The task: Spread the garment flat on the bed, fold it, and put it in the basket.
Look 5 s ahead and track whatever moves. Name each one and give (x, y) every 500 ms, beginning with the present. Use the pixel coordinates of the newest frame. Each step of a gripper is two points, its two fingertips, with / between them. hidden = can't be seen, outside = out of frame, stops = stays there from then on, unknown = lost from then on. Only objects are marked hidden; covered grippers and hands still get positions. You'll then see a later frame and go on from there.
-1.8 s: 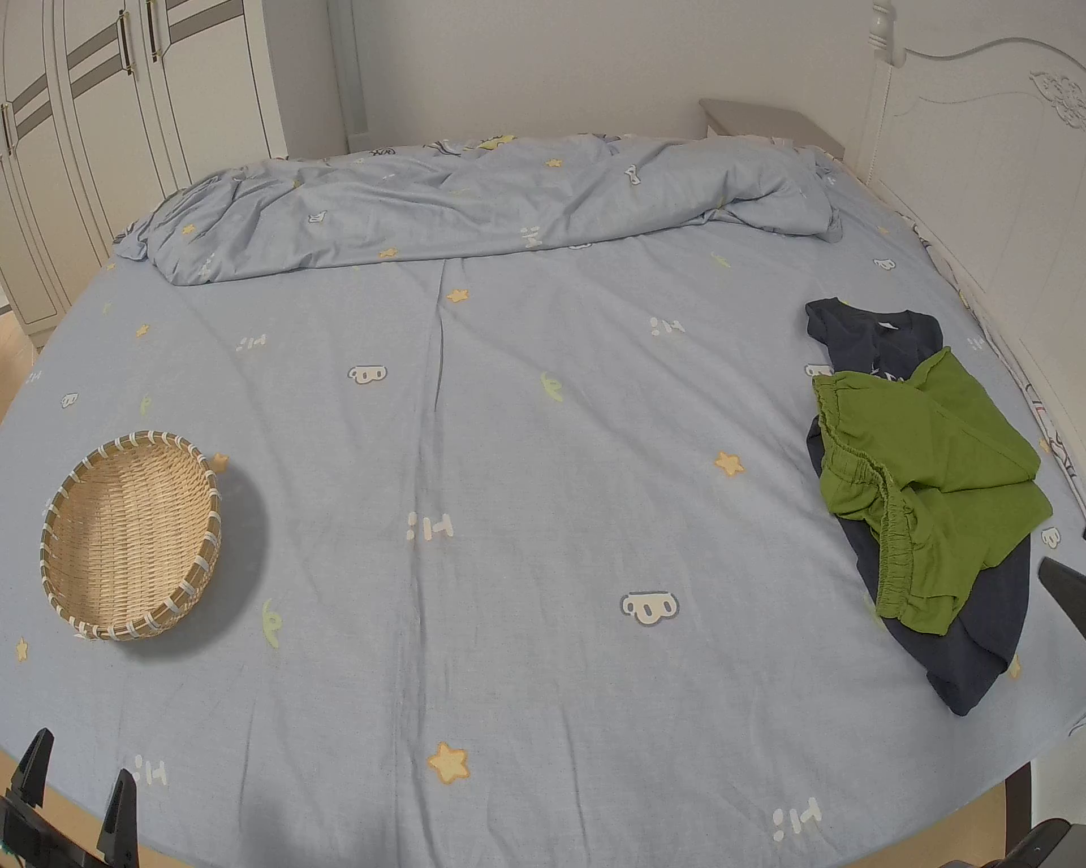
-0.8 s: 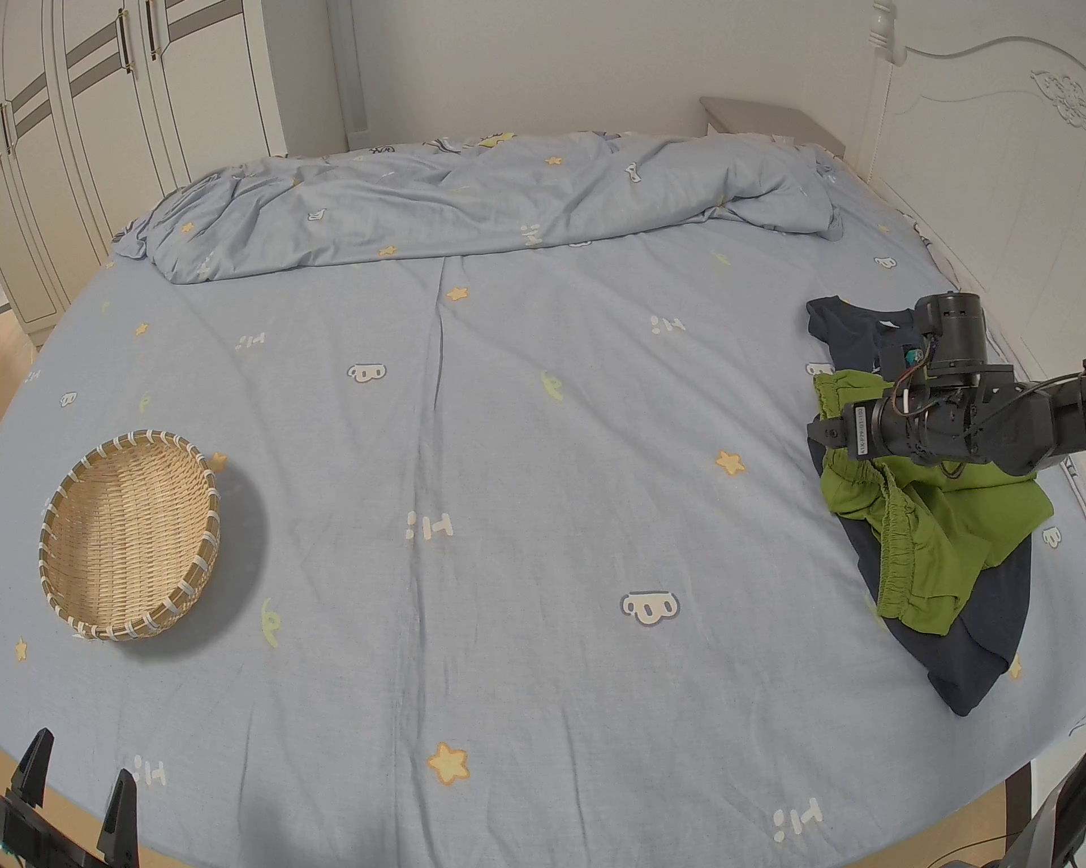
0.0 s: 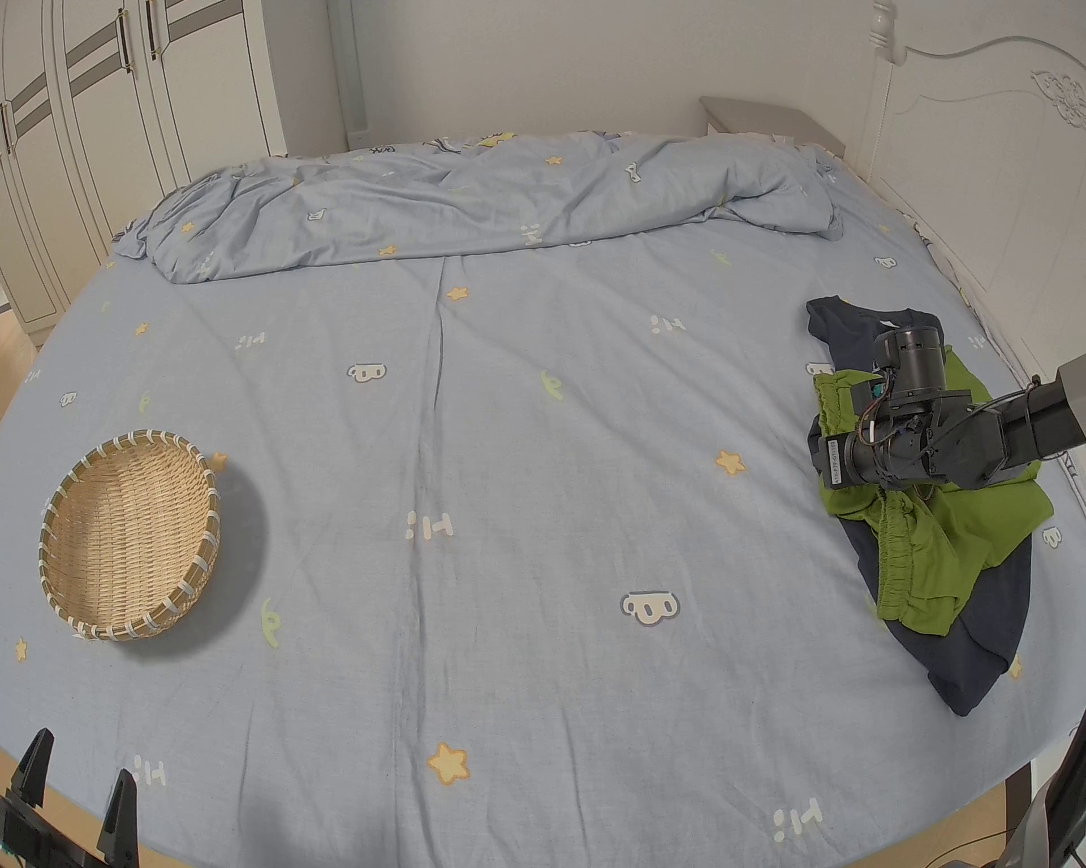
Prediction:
green shorts: (926, 481) (928, 485) (893, 524) (804, 567) (716, 610) (643, 644) (631, 642) (620, 641) stops
robot's left gripper: (49, 727)/(127, 770) (49, 727)/(127, 770) (49, 727)/(127, 770) (49, 727)/(127, 770) (49, 727)/(127, 770) (49, 727)/(127, 770) (49, 727)/(128, 770) (48, 726)/(126, 769) (31, 712)/(105, 754) outside/(17, 701) (193, 659)/(258, 714)
robot's right gripper: (817, 459)/(844, 453) (836, 455)/(844, 454) (773, 439)/(782, 440) (628, 418)/(641, 418) (509, 442)/(523, 442) (477, 544)/(489, 543) (442, 609)/(530, 596) (482, 607)/(569, 594) (566, 565)/(652, 553) (654, 553)/(724, 551) (733, 580)/(792, 582)

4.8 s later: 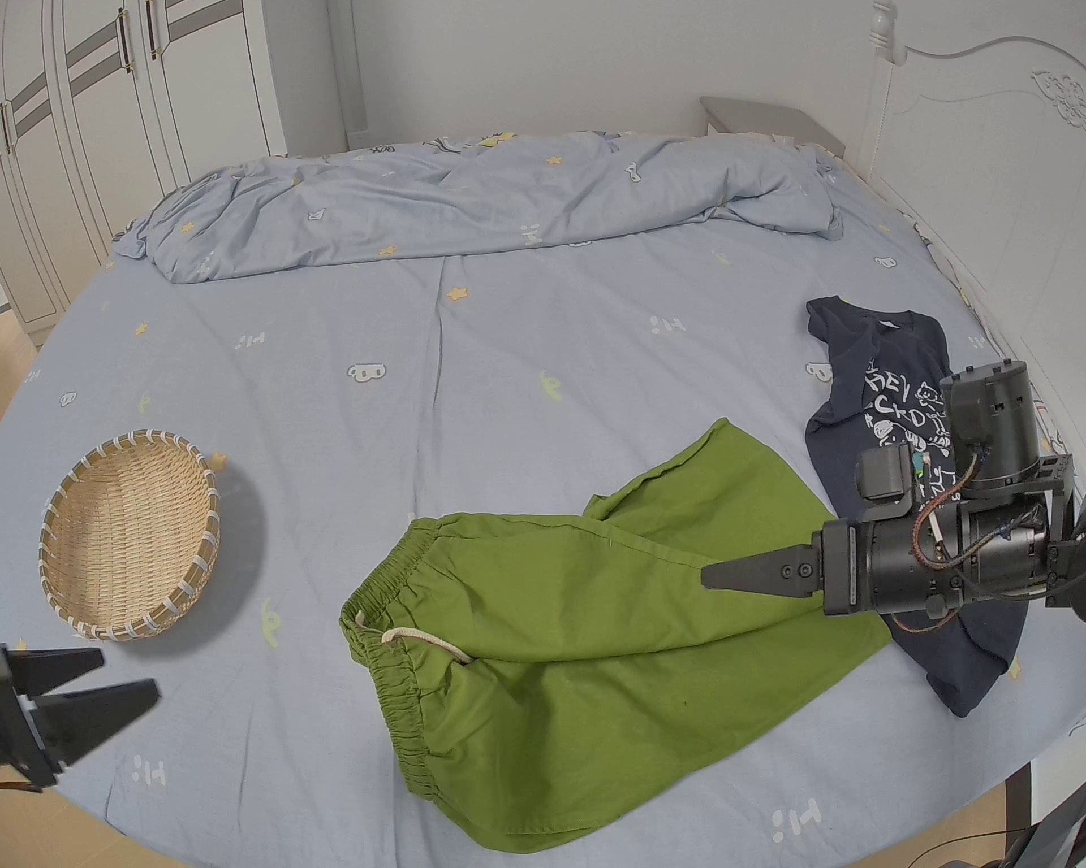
green shorts: (618, 641) (618, 641) (618, 641) (618, 641) (617, 642) (613, 645) (609, 649) (593, 651) (577, 653) (570, 647) (563, 641)
robot's left gripper: (101, 646)/(153, 683) (281, 659)/(339, 719) (351, 726)/(405, 781) (416, 713)/(472, 765) (454, 750)/(506, 804) (440, 798)/(488, 858) (426, 803)/(471, 856) (419, 831)/(425, 837) (330, 806)/(335, 809) (305, 775)/(311, 777) (302, 764)/(308, 766)
robot's right gripper: (706, 577)/(770, 578) (766, 569)/(818, 577) (778, 579)/(828, 585) (794, 564)/(842, 575) (800, 560)/(848, 573) (800, 562)/(848, 574) (800, 564)/(848, 577) (798, 570)/(841, 585) (802, 578)/(841, 605) (841, 616)/(879, 624) (812, 663)/(847, 676)

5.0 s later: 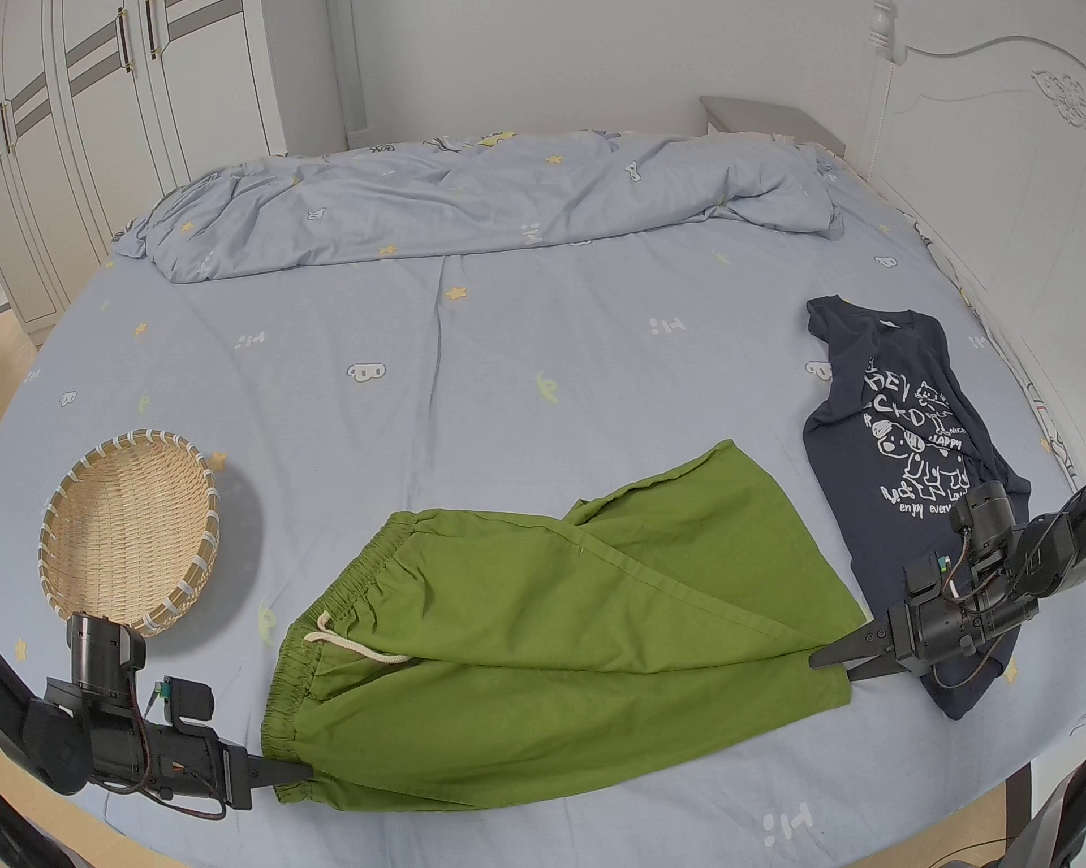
green shorts: (563, 641) (564, 641) (565, 642) (565, 642) (575, 665) (576, 679) (575, 690) (574, 698) stops
robot's left gripper: (302, 764)/(308, 766) (310, 775)/(316, 778) (310, 774)/(315, 777) (304, 768)/(310, 770) (285, 756)/(291, 757) (269, 777)/(275, 778) (273, 800)/(300, 806) (243, 773)/(295, 783) (202, 654)/(259, 657) (267, 465)/(326, 434) (356, 543)/(419, 518)
robot's right gripper: (812, 663)/(847, 676) (800, 665)/(829, 682) (809, 674)/(820, 682) (819, 681)/(821, 682) (848, 739)/(851, 739) (840, 775)/(844, 774) (829, 786)/(842, 782) (822, 758)/(868, 747) (878, 648)/(921, 647) (869, 532)/(912, 540) (835, 547)/(880, 553)

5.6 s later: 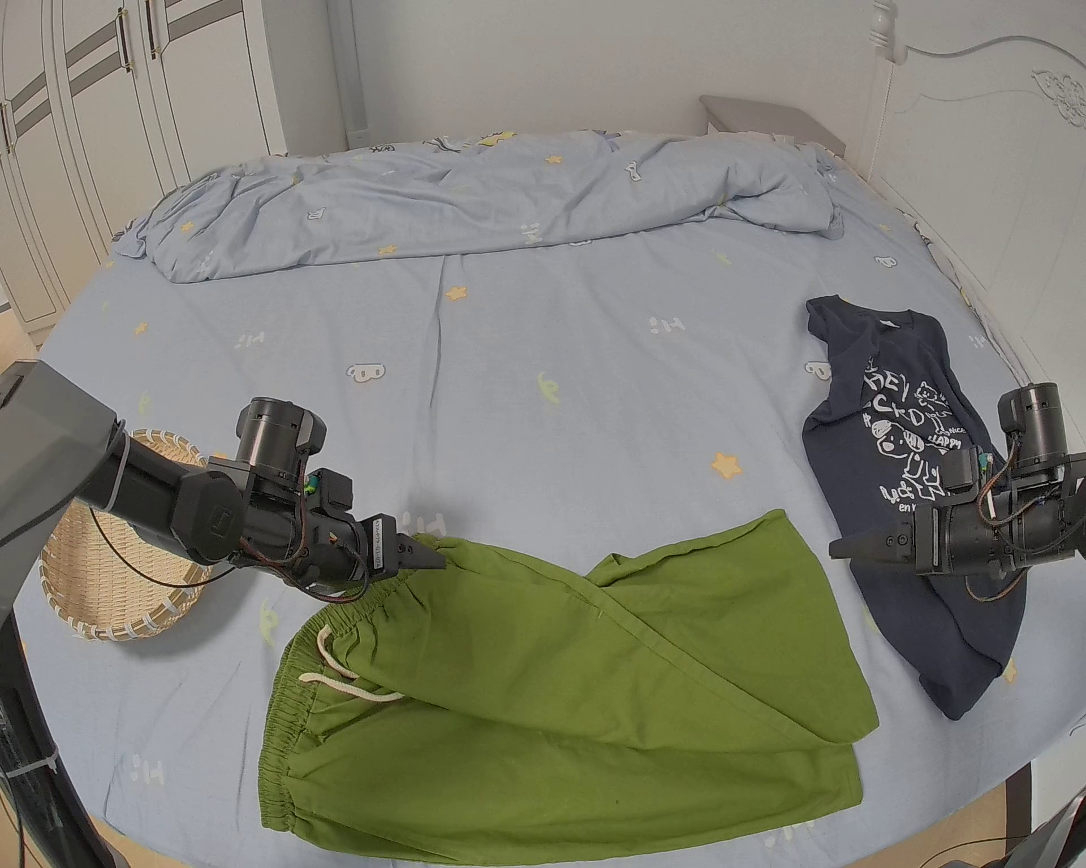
green shorts: (574, 698) (565, 692) (542, 681) (540, 683) (540, 683) (540, 682) (531, 670) (523, 662) (521, 661) stops
robot's left gripper: (396, 573)/(443, 561) (398, 551)/(405, 548) (365, 530)/(373, 528) (371, 564)/(427, 551) (365, 564)/(436, 546) (396, 553)/(402, 552) (364, 518)/(371, 516) (316, 494)/(322, 491) (325, 502)/(332, 498) (320, 500)/(327, 497) (309, 496)/(316, 493)
robot's right gripper: (833, 551)/(878, 556) (835, 548)/(880, 555) (836, 547)/(881, 554) (837, 546)/(881, 552) (837, 546)/(881, 553) (837, 546)/(882, 552) (837, 544)/(882, 551) (836, 570)/(880, 582) (805, 608)/(851, 613) (804, 620)/(822, 621) (816, 606)/(819, 606)

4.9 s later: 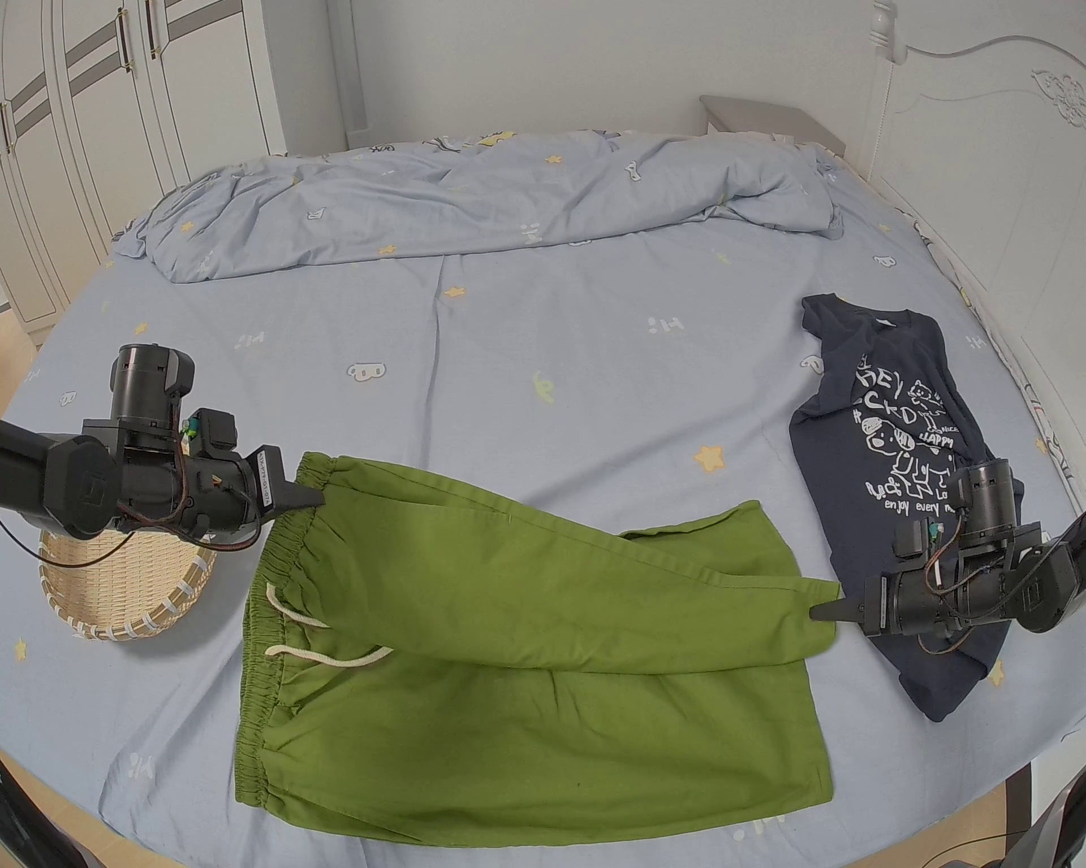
green shorts: (519, 660) (524, 630) (528, 601) (533, 581) (537, 576) (542, 578) (547, 591) (542, 594) (538, 584) (531, 584) (530, 591)
robot's left gripper: (314, 498)/(320, 495) (300, 469)/(306, 465) (286, 445)/(292, 441) (287, 437)/(292, 433) (290, 447)/(295, 444) (292, 444)/(297, 440) (285, 440)/(290, 436) (286, 440)/(292, 436) (285, 441)/(290, 437) (284, 434)/(289, 431) (290, 433)/(296, 430)
robot's right gripper: (813, 613)/(816, 613) (813, 491)/(816, 492) (772, 367)/(776, 367) (740, 355)/(744, 355) (751, 331)/(756, 331) (845, 357)/(850, 358) (862, 422)/(866, 423) (794, 384)/(799, 385) (749, 324)/(753, 325) (733, 352)/(737, 352) (735, 363)/(739, 363)

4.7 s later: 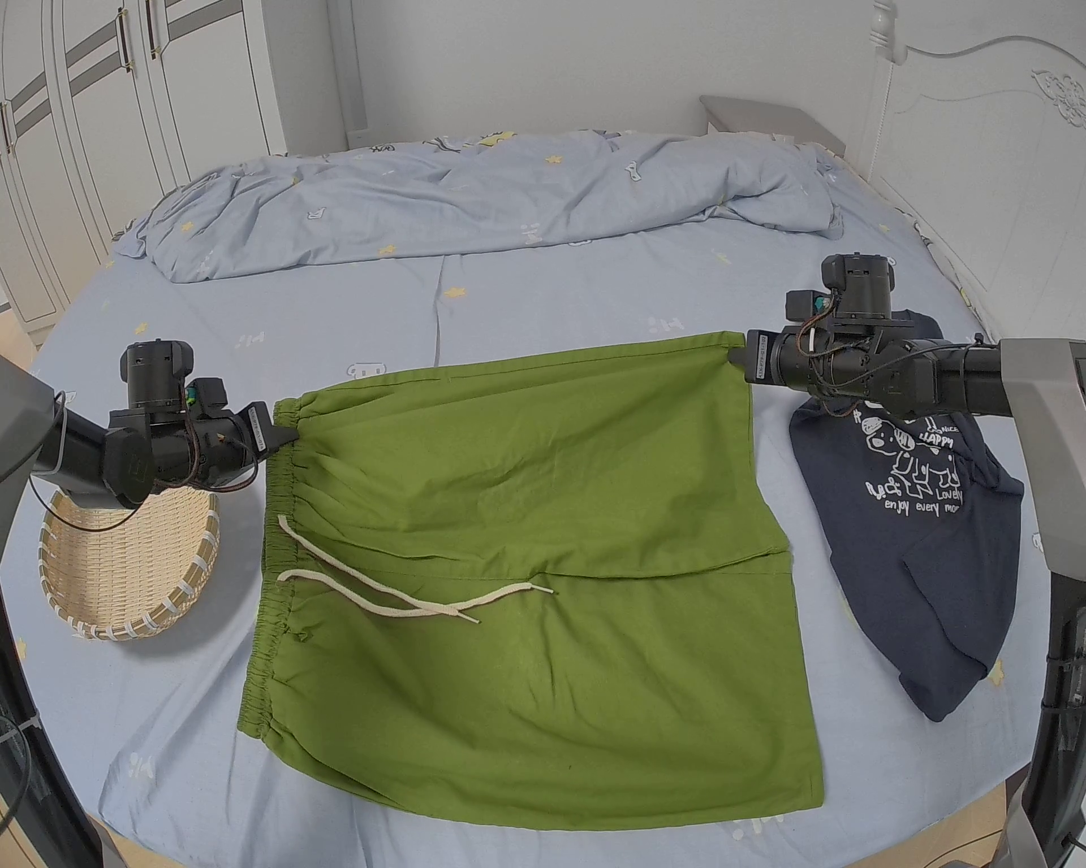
green shorts: (531, 583) (529, 596) (529, 603) stops
robot's left gripper: (287, 434)/(292, 431) (292, 434)/(297, 431) (285, 441)/(332, 419) (263, 429)/(324, 401) (243, 522)/(305, 495) (229, 647)/(283, 627) (240, 676)/(293, 661) (262, 688)/(316, 675) (272, 703)/(303, 696) (268, 688)/(274, 688) (269, 697)/(275, 698)
robot's right gripper: (737, 355)/(741, 356) (733, 368)/(739, 369) (706, 370)/(767, 377) (727, 360)/(790, 376) (782, 493)/(842, 518) (816, 551)/(868, 581) stops

